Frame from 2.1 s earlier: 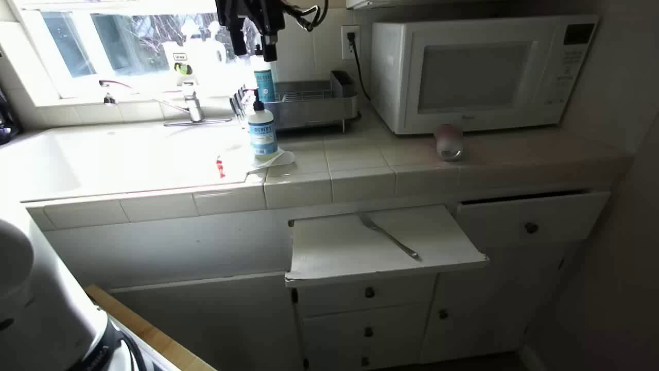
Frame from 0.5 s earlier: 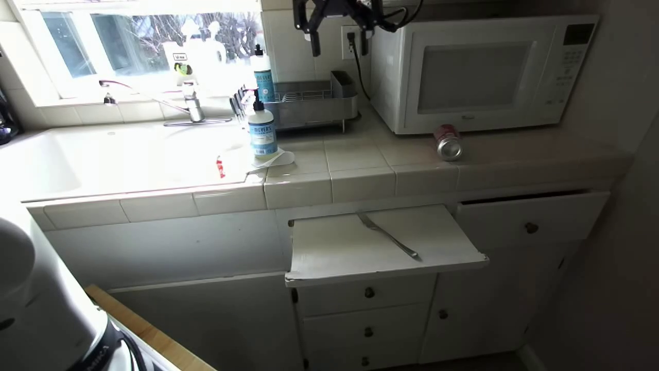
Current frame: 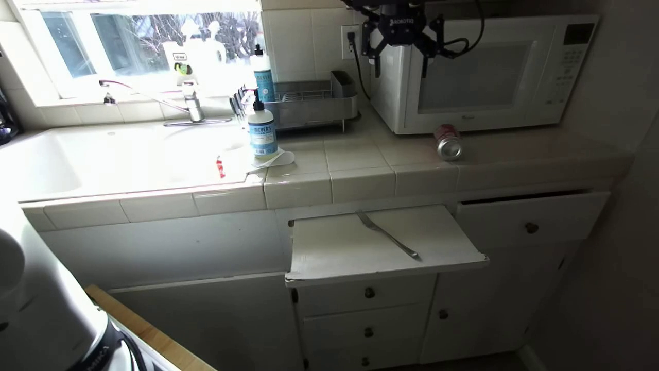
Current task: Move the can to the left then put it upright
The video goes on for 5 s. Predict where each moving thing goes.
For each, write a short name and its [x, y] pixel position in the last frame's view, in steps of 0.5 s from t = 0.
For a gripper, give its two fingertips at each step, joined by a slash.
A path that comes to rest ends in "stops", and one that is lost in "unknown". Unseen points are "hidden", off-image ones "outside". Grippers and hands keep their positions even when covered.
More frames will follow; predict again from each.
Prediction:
gripper: [424, 76]/[381, 77] [460, 91]/[419, 85] [464, 90]/[422, 84] [473, 111]/[433, 110] [467, 128]/[429, 127] [469, 135]/[432, 136] [470, 140]/[435, 142] [467, 146]/[440, 147] [468, 146]/[439, 146] [470, 147]/[444, 147] [476, 150]/[444, 149]

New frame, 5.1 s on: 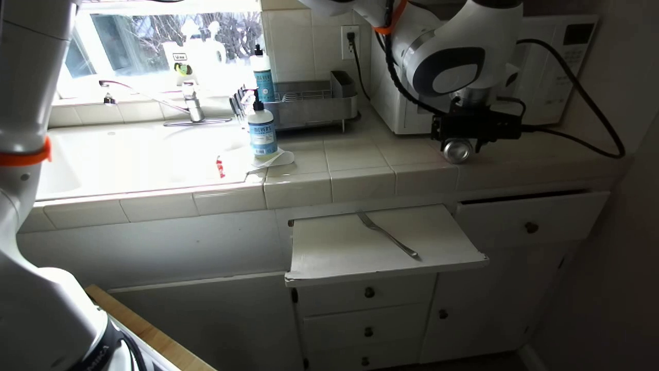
red soda can: [455, 142] [447, 143] [414, 135] [379, 130] [362, 132] [356, 136] [351, 141] [344, 147] [337, 154] stops
gripper: [476, 150]/[444, 149] [472, 152]/[445, 151] [429, 145]/[403, 140] [400, 137]/[377, 133] [386, 138]/[364, 134] [385, 138]/[363, 135] [373, 147]/[353, 145] [364, 154]/[345, 154] [367, 149]/[343, 149] [354, 130]/[331, 134] [339, 125]/[316, 135]

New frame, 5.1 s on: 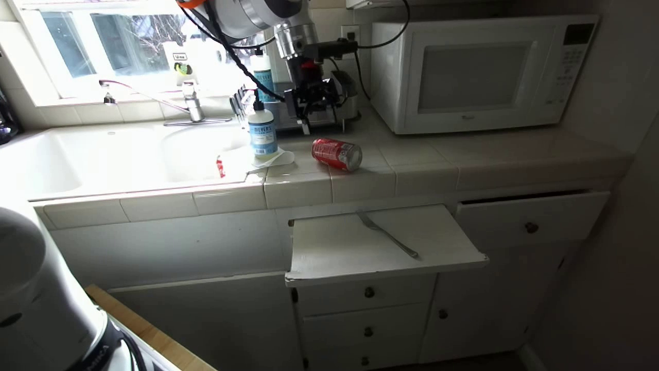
gripper: [334, 123]/[312, 134] [325, 119]/[304, 133] [325, 119]/[303, 133] [325, 118]/[303, 133] [326, 123]/[308, 137] [328, 128]/[310, 142] [329, 134]/[311, 147] [328, 141]/[317, 150] [329, 141]/[316, 151] [329, 141]/[318, 149] [328, 137]/[325, 140]

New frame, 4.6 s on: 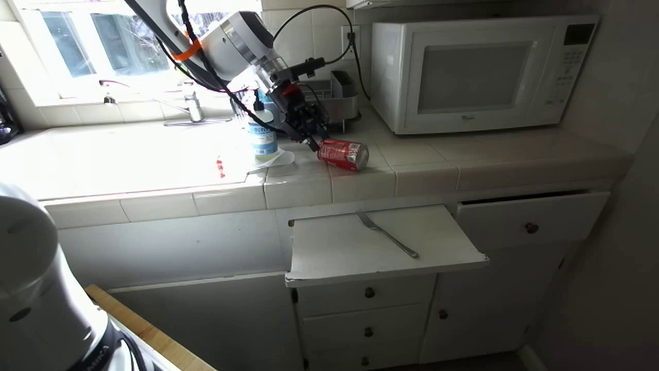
red soda can: [343, 155] [346, 154] [349, 154] [349, 154] [349, 154] [348, 155] [349, 154] [343, 127] [331, 120] [334, 107] [334, 110]
gripper: [329, 140]/[319, 148] [327, 135]/[326, 135] [330, 127]/[326, 130] [335, 130]/[321, 142] [341, 140]/[324, 153] [343, 149]/[331, 159] [344, 147]/[332, 157] [339, 120]/[326, 130] [328, 110]/[311, 121] [334, 92]/[316, 106] [337, 97]/[315, 108]

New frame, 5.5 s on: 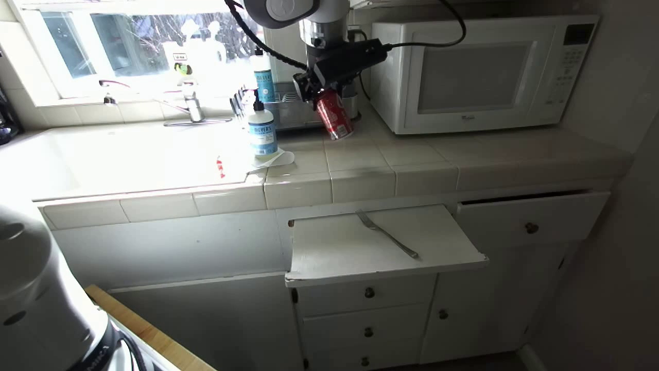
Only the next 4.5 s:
red soda can: [334, 114] [331, 116] [331, 129] [332, 138] [335, 137] stops
gripper: [337, 99]/[315, 109] [336, 94]/[314, 104] [337, 114]/[314, 122] [337, 122]/[314, 130] [341, 120]/[319, 128] [343, 123]/[320, 131] [348, 123]/[317, 133] [352, 116]/[322, 128] [363, 107]/[329, 120] [347, 94]/[299, 94]

